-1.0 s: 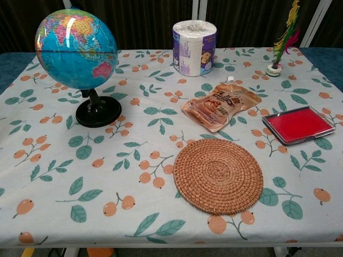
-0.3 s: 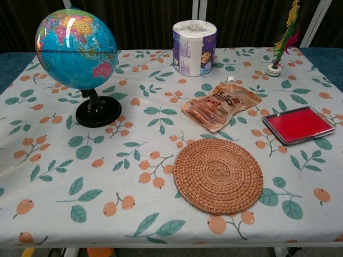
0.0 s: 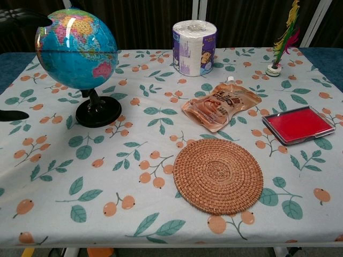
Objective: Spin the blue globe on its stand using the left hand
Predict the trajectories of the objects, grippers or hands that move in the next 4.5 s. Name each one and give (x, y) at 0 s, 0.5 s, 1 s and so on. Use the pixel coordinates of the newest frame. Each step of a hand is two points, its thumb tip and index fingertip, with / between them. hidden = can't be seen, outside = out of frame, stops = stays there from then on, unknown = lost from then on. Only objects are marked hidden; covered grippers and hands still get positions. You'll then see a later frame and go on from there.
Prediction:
left robot hand: (28, 116)/(51, 22) (47, 119)/(74, 31) (24, 122)/(42, 37) outside (37, 103)/(38, 4) (54, 114)/(76, 25) (20, 115)/(33, 33) outside (51, 105)/(71, 11) (55, 112)/(76, 24)

